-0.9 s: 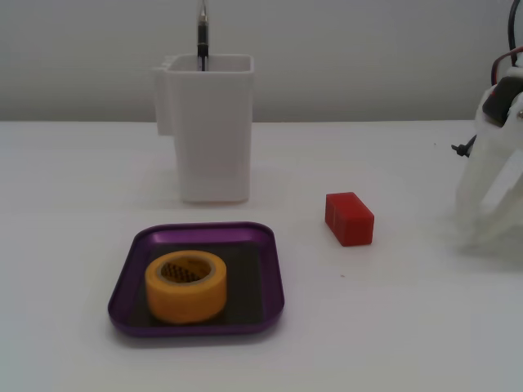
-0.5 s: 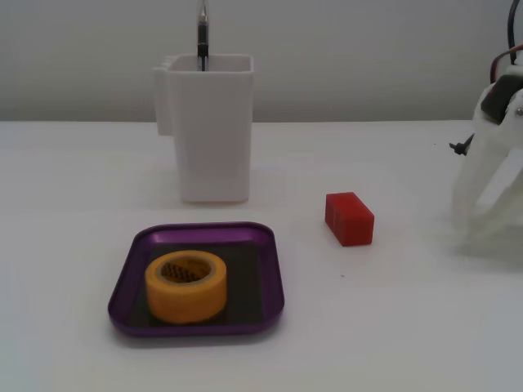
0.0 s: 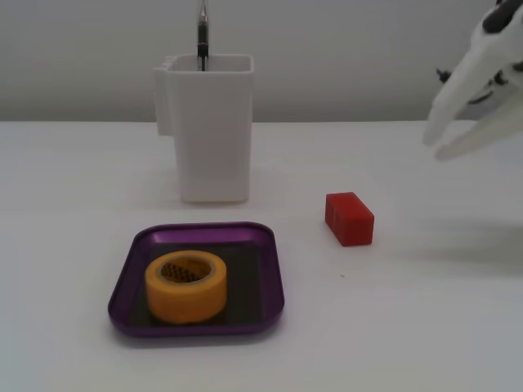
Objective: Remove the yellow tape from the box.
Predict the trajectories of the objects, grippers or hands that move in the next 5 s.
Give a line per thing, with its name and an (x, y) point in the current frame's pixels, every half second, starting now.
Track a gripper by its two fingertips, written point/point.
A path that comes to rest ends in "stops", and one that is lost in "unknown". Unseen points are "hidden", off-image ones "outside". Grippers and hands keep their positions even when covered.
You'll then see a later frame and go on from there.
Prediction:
yellow tape roll: (186, 287) (186, 287) (186, 287) (186, 287) (186, 287) (243, 202) (299, 117) (352, 139) (404, 232) (431, 286) (420, 281)
white robot gripper: (427, 144)/(438, 157) (423, 37)/(432, 51) (345, 120)/(371, 131) (266, 203)/(309, 210) (187, 286)/(248, 289) (251, 199)/(296, 207) (314, 113)/(344, 124) (368, 136)/(392, 144) (414, 232)/(441, 230) (438, 257)/(467, 257) (428, 178)/(458, 193)

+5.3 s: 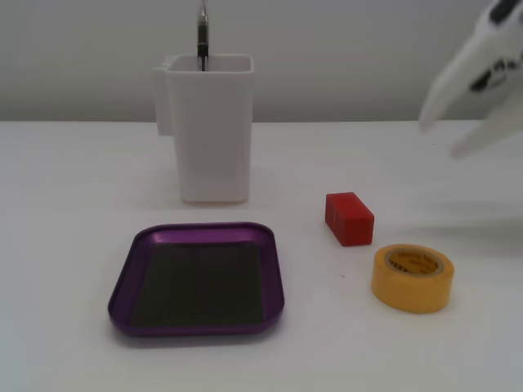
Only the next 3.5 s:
white robot gripper: (422, 130)/(454, 154) (421, 178)/(451, 200) (426, 201)/(449, 218) (437, 207)/(448, 219) stops

